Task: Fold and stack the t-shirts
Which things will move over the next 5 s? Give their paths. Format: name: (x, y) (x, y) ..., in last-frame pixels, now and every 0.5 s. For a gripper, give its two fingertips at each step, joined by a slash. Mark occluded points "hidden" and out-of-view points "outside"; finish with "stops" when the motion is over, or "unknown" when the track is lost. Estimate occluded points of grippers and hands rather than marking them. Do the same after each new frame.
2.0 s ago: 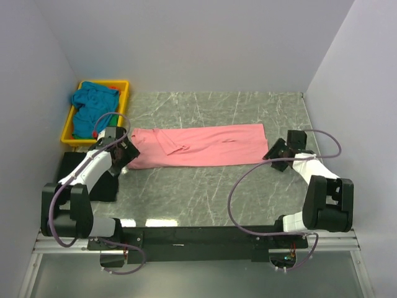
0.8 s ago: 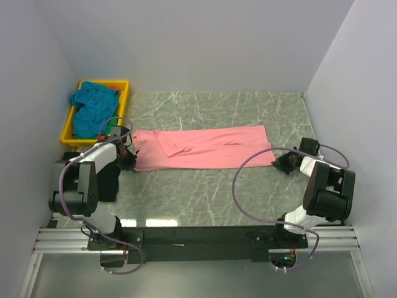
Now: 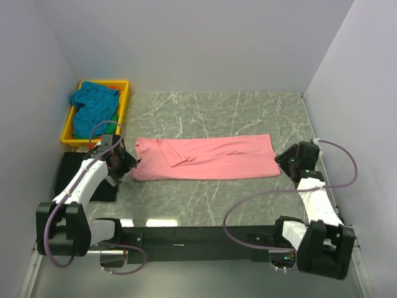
robot's left gripper: (121, 181)/(135, 168) (114, 170)/(129, 158) (114, 163)/(130, 153) (114, 163)/(130, 153) (114, 163)/(130, 153) (114, 163)/(130, 154) (115, 164)/(130, 154) (116, 167)/(132, 157) (127, 175)/(134, 169) (128, 177)/(134, 172) (122, 168)/(133, 160)
robot's right gripper: (276, 158)/(281, 164) (199, 148)/(205, 147) (165, 162)/(171, 158) (172, 168)/(176, 164) (176, 161)/(176, 161) (185, 151)/(185, 151) (190, 139)/(192, 137) (223, 146)/(228, 145) (239, 163)/(245, 164) (238, 173)/(244, 173) (238, 182)/(244, 182)

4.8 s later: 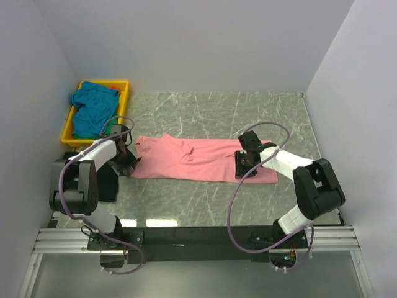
pink t-shirt: (205, 160) (204, 161) (203, 161) (202, 163) (201, 164) (198, 162) (198, 162) (198, 162) (199, 162) (196, 159) (192, 155)
robot's left gripper: (125, 174)/(133, 168) (129, 155)/(142, 146) (145, 166)/(156, 161) (145, 145)/(158, 140) (150, 125)/(166, 122) (151, 113)/(169, 109) (153, 104)/(171, 98) (157, 121)/(175, 117) (160, 123)/(177, 119) (163, 116)/(180, 114) (164, 110)/(180, 107)
robot's right gripper: (236, 177)/(242, 177) (239, 178)/(244, 178) (234, 179)/(240, 178) (223, 189)/(229, 188) (190, 208)/(195, 205) (209, 190)/(214, 188) (214, 183)/(215, 183) (216, 185)/(217, 185) (216, 189)/(217, 189) (209, 193)/(211, 192) (207, 181)/(214, 180)

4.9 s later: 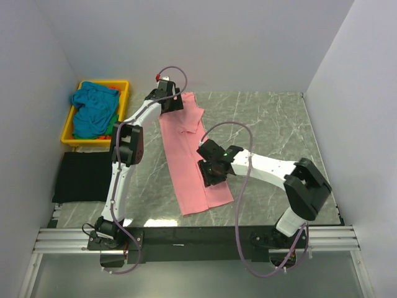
pink t-shirt: (192, 155) (191, 155) (191, 155) (191, 155) (191, 155) (191, 155) (190, 158) (189, 159) (188, 144) (187, 141) (187, 140)
robot's left gripper: (164, 111)/(180, 108) (159, 101)/(177, 95) (152, 178)/(172, 171) (159, 207)/(179, 200) (167, 213)/(184, 209) (174, 216)/(183, 213) (180, 218)/(180, 218) (177, 211)/(177, 211) (168, 162)/(168, 162) (164, 154)/(164, 154) (164, 151)/(165, 151)
robot's right gripper: (206, 186)/(212, 184) (226, 194)/(235, 193) (227, 198)/(234, 198) (228, 200)/(232, 199) (229, 201)/(229, 201) (228, 202)/(228, 202) (226, 206)/(226, 206) (219, 196)/(219, 196) (211, 163)/(211, 163) (210, 150)/(210, 150) (210, 149)/(210, 149)

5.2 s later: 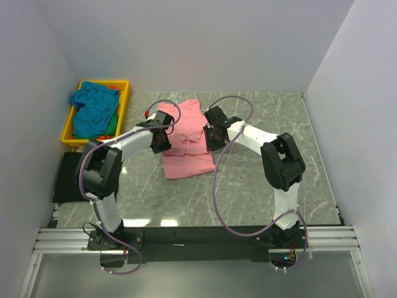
pink t-shirt: (187, 140) (187, 140) (187, 141) (186, 142) (185, 145) (186, 146) (187, 148) (186, 149) stops
robot's left gripper: (161, 151)/(166, 149) (167, 150)/(175, 147) (176, 175)/(179, 174) (176, 179)/(180, 178) (170, 181)/(176, 179) (166, 182)/(170, 180) (162, 186)/(167, 184) (167, 180)/(172, 178) (168, 188)/(172, 186) (166, 185)/(172, 182) (167, 187)/(171, 185)
robot's right gripper: (208, 150)/(211, 150) (200, 147)/(203, 147) (192, 160)/(192, 160) (190, 136)/(190, 136) (200, 145)/(203, 145) (202, 172)/(205, 173) (209, 177)/(212, 179) (198, 149)/(200, 151) (202, 148)/(204, 149) (203, 155)/(205, 156) (206, 182)/(208, 184)

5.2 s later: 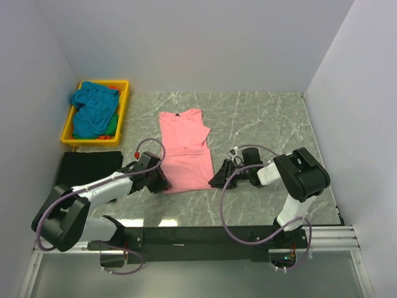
pink t-shirt: (185, 151) (187, 153) (187, 153) (187, 153) (187, 153) (187, 153) (187, 153) (191, 164) (193, 170) (192, 162) (191, 157)
robot's left gripper: (167, 188)/(171, 186) (149, 197)/(163, 189) (155, 197)/(170, 192) (154, 197)/(170, 192) (155, 196)/(170, 191) (159, 194)/(168, 191) (162, 195)/(168, 193) (171, 203)/(171, 203) (168, 207)/(168, 207) (166, 171)/(166, 171) (161, 151)/(161, 151)
robot's right gripper: (209, 183)/(211, 185) (215, 180)/(221, 181) (213, 185)/(222, 185) (211, 189)/(219, 188) (213, 189)/(213, 189) (213, 189)/(213, 189) (213, 189)/(213, 189) (219, 199)/(219, 199) (228, 197)/(228, 197) (220, 155)/(220, 155) (212, 134)/(212, 134)

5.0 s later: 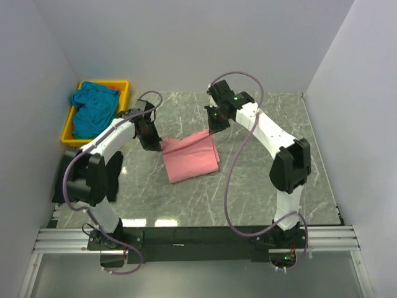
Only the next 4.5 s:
pink t-shirt: (190, 156) (190, 155) (191, 152) (193, 151) (195, 150) (195, 150) (198, 147) (198, 146) (198, 146) (196, 151)
robot's left gripper: (161, 150)/(161, 150) (162, 147)/(162, 147) (163, 142)/(164, 142) (168, 136)/(170, 136) (159, 134)/(172, 130) (171, 126)/(178, 124) (185, 125)/(191, 123) (170, 121)/(178, 117) (174, 133)/(183, 130) (180, 160)/(184, 157)
robot's right gripper: (211, 133)/(211, 133) (210, 133)/(210, 133) (213, 138)/(213, 138) (219, 135)/(219, 135) (220, 136)/(224, 136) (204, 134)/(207, 134) (212, 131)/(214, 133) (215, 122)/(217, 124) (206, 145)/(208, 148) (212, 159)/(213, 161)

